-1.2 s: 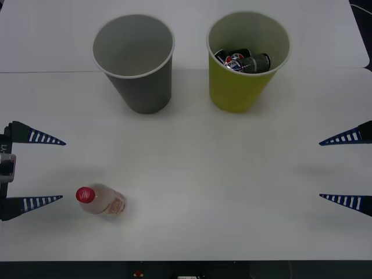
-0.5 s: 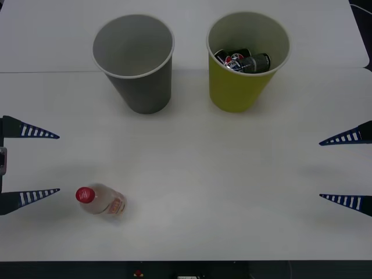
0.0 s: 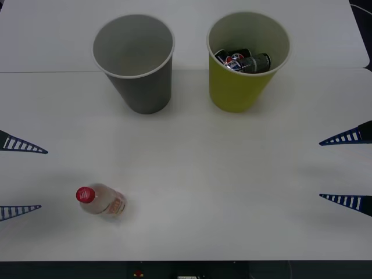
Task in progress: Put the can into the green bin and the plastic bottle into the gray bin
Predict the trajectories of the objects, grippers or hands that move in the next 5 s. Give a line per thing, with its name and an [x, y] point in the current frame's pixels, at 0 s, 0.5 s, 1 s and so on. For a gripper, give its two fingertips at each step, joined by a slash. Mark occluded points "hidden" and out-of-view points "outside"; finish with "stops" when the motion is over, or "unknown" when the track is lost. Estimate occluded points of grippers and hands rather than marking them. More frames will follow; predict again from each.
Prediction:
plastic bottle with red cap: [102, 201] [102, 201] [102, 201] [102, 201] [102, 201] [102, 201] [102, 201] [102, 194] [102, 187] [104, 169] [100, 145]
robot's left gripper: [37, 206]/[44, 157] [32, 216]/[41, 168] [49, 225]/[55, 180] [73, 226]/[77, 183] [95, 227]/[98, 184] [113, 224]/[113, 182] [115, 208]/[115, 196] [116, 205]/[116, 195] [112, 198]/[112, 189] [114, 179]/[112, 170] [114, 154]/[110, 146]

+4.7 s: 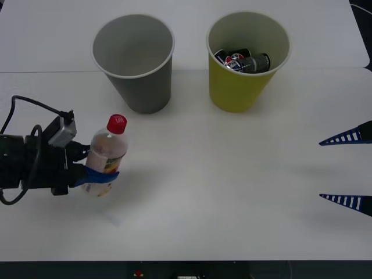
plastic bottle with red cap: [106, 157] [95, 134] [73, 89] [87, 42] [109, 19] [115, 17] [145, 59] [149, 59] [150, 63] [142, 73] [141, 74]
robot's left gripper: [116, 167]/[114, 159] [106, 143]/[101, 136] [82, 105]/[76, 97] [99, 52]/[93, 46] [123, 23]/[117, 18] [122, 23]/[116, 18] [139, 30]/[114, 13] [127, 44]/[110, 23] [98, 89]/[91, 55] [70, 139]/[71, 96] [56, 182]/[61, 133]

